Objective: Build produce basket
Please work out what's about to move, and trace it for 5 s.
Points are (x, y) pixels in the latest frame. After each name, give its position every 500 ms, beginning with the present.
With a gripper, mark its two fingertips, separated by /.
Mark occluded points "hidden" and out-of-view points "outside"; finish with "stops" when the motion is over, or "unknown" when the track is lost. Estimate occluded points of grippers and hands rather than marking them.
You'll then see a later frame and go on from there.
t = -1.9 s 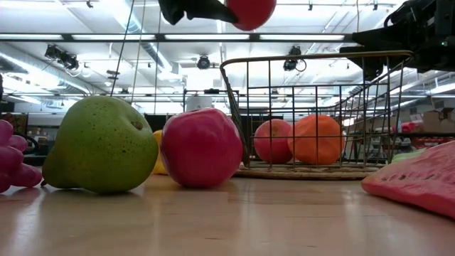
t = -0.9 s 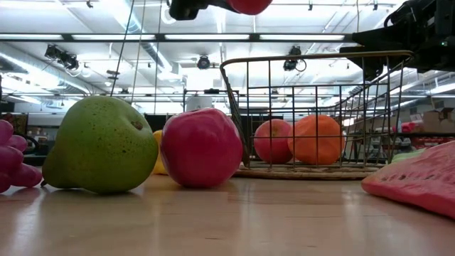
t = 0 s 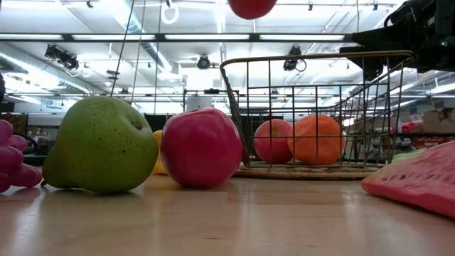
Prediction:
red apple: (252, 0) (261, 6) (269, 41) (276, 80) (284, 65) (293, 25) (292, 15) (292, 18) (292, 21) (290, 29) (284, 45)
robot's left gripper: outside (262, 16)/outside (266, 53)/(282, 26) (270, 91)/(292, 67) (277, 85)/(299, 54) (291, 37)/outside (291, 37)/outside (297, 37)/outside (299, 35)/(290, 1) (300, 36)/(293, 4) (290, 50)/(286, 44)

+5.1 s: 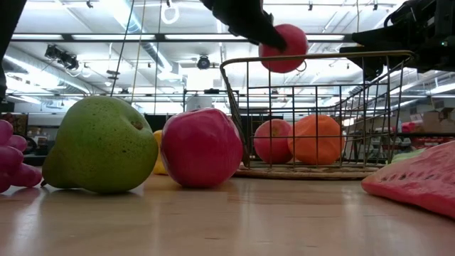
red apple: (283, 48) (279, 64) (275, 85) (289, 96) (285, 108) (281, 121) (279, 140) hidden hidden hidden hidden
robot's left gripper: (290, 50)/(285, 45) (285, 67)/(281, 61) (275, 90)/(284, 81) (288, 99)/(301, 93) (286, 117)/(299, 113) (279, 124)/(291, 121) (278, 124)/(292, 121) (268, 62)/(278, 52) (205, 91)/(213, 92) (176, 110)/(173, 95) (191, 122)/(167, 118)

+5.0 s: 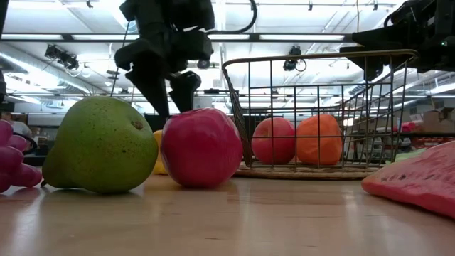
yellow bell pepper: (168, 152) (168, 152) (168, 152) (168, 152) (167, 151) (169, 137) (174, 115) (179, 93) (220, 55) (264, 17) (281, 1)
robot's left gripper: (191, 122)/(167, 118) (198, 133)/(163, 133) (191, 150)/(164, 149) (186, 150)/(167, 148) (175, 152)/(153, 150) (161, 163)/(138, 163) (163, 154)/(141, 152) (185, 117)/(168, 109) (234, 58)/(227, 42) (271, 32)/(272, 13) (293, 7)/outside

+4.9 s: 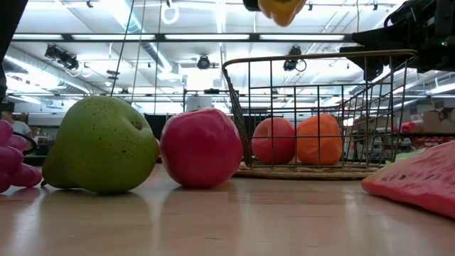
yellow bell pepper: (282, 1) (280, 4) (275, 3) (274, 4) (273, 10) (270, 18) (268, 25) (269, 23) (269, 22) (262, 26) (250, 33)
robot's left gripper: (290, 12)/outside (296, 3)/(282, 15) outside/(271, 22) outside/(270, 23) outside/(271, 20) (292, 6)/(272, 22) (270, 39)/(279, 25) (261, 47)/(283, 22) (262, 45)/(288, 14) (263, 44)/(289, 12) (246, 64)/(273, 48)

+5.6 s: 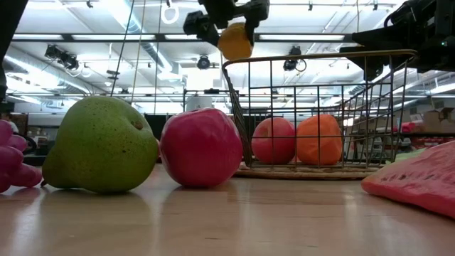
yellow bell pepper: (235, 42) (234, 35) (242, 41) (263, 51) (278, 41) (293, 31) (291, 31) (283, 53) (316, 31) (316, 91) (297, 109)
robot's left gripper: (224, 49)/(253, 43) (224, 35)/(251, 38) (229, 36)/(250, 54) (266, 51)/(280, 67) (292, 44)/(293, 63) (304, 46)/(302, 39) (300, 52)/(298, 25) (286, 69)/(293, 54) (318, 48)/(335, 26) (316, 101)/(330, 95) (295, 113)/(310, 108)

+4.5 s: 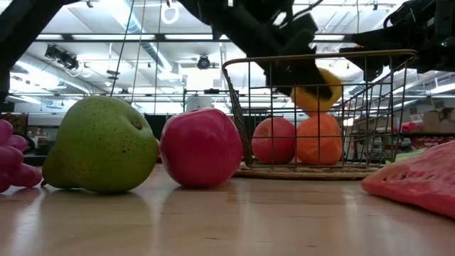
yellow bell pepper: (316, 91) (297, 109) (292, 117) (291, 120) (292, 125) (294, 131) (296, 135) hidden hidden hidden hidden
robot's left gripper: (316, 101)/(330, 95) (295, 113)/(310, 108) (290, 123)/(306, 118) (288, 124)/(303, 121) (286, 126)/(301, 124) (295, 83)/(308, 75) (282, 42)/(292, 30) (256, 55)/(265, 42) (231, 50)/(226, 24) (192, 77)/(197, 26) (187, 108)/(223, 69)

